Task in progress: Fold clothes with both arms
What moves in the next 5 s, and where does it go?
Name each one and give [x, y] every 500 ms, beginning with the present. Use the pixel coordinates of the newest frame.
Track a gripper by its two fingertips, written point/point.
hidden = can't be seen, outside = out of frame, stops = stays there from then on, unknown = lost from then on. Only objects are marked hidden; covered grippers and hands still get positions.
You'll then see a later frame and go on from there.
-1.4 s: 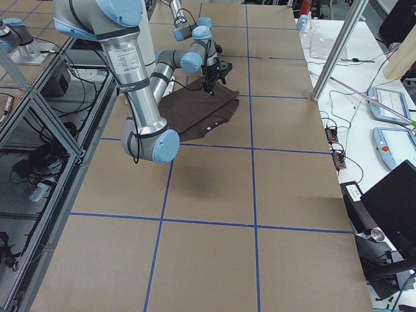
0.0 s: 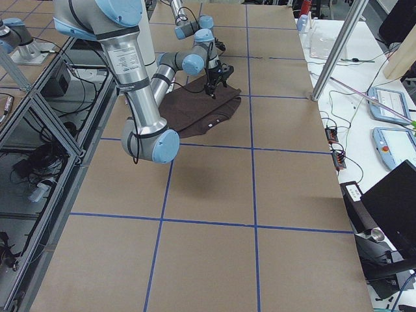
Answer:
dark brown T-shirt: [198, 106] [211, 102] [225, 98] [237, 95] stops
robot's left gripper: [209, 75]/[210, 75] [238, 71]/[238, 71] [267, 75]/[267, 75] [267, 76]/[270, 78] [269, 65]/[273, 68] [268, 60]/[273, 62] [268, 60]/[273, 62] [268, 60]/[273, 62] [268, 59]/[273, 60] stops
robot's right gripper: [225, 88]/[215, 99] [226, 87]/[216, 98] [227, 84]/[217, 96] [228, 79]/[219, 91] [221, 81]/[215, 92] [207, 89]/[206, 98] [203, 91]/[204, 99] [201, 96]/[202, 103] [198, 101]/[200, 108] [198, 111]/[201, 118] [206, 104]/[208, 111]

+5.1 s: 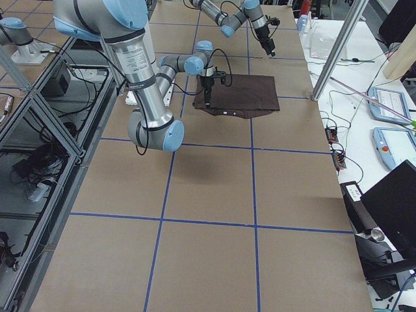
robot's left gripper: [268, 56]/[273, 58] [268, 56]/[273, 57] [267, 55]/[272, 56] [267, 55]/[272, 56] [267, 55]/[272, 56] [267, 54]/[272, 56] [266, 54]/[271, 55] [266, 54]/[271, 55] [252, 57]/[257, 58] [219, 67]/[224, 67] [199, 69]/[204, 71]
robot's right gripper: [209, 100]/[208, 108] [212, 94]/[205, 102] [206, 98]/[199, 105] [204, 99]/[197, 105] [203, 101]/[196, 106] [202, 102]/[196, 107] [198, 106]/[198, 106] [198, 104]/[198, 104] [197, 100]/[197, 100] stops

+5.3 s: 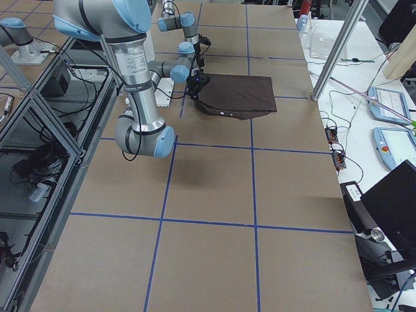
robot's left gripper: [196, 70]/[201, 73] [194, 72]/[199, 75] [195, 74]/[198, 77] [196, 76]/[197, 76] [196, 74]/[196, 74] [193, 63]/[194, 63] [202, 54]/[202, 54] [218, 56]/[218, 56] [233, 59]/[233, 60] [255, 66]/[256, 67] [263, 58]/[269, 58]
robot's right gripper: [197, 99]/[196, 100] [197, 99]/[196, 100] [197, 99]/[196, 100] [197, 99]/[196, 99] [196, 99]/[196, 100] [188, 93]/[187, 93] [201, 82]/[200, 82] [217, 82]/[217, 82] [234, 83]/[234, 84] [260, 95]/[260, 95] [287, 97]/[280, 107]

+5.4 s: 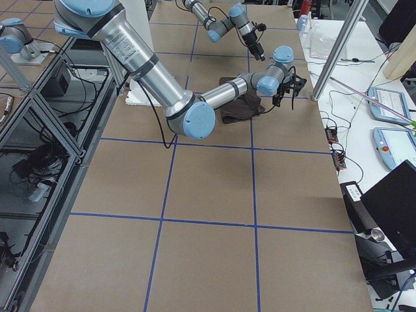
robot's left gripper: [258, 61]/[263, 62] [241, 73]/[242, 73] [229, 81]/[229, 81] [233, 82]/[233, 82] [244, 84]/[244, 84] [274, 75]/[274, 75] [283, 66]/[283, 66] [274, 49]/[274, 49] [269, 24]/[269, 24] [260, 2]/[260, 2] outside
robot's right gripper: [287, 94]/[278, 106] [284, 92]/[276, 105] [283, 93]/[274, 105] [281, 93]/[273, 105] [280, 96]/[271, 109] [278, 100]/[269, 113] [277, 99]/[268, 111] [283, 108]/[275, 123] [284, 143]/[283, 160] [266, 178]/[268, 198] [252, 192]/[254, 214]

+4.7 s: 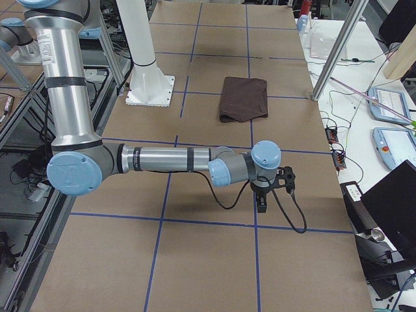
robot's left gripper: outside/[253, 0] outside outside outside outside outside outside outside outside outside outside
robot's right gripper: [258, 186]/[260, 208] [247, 196]/[250, 218] [240, 195]/[244, 216] [237, 192]/[240, 212] [236, 192]/[239, 213] [236, 191]/[239, 212] [236, 190]/[239, 211] [237, 188]/[240, 208] [236, 187]/[240, 208] [238, 183]/[242, 203] [237, 173]/[242, 193]

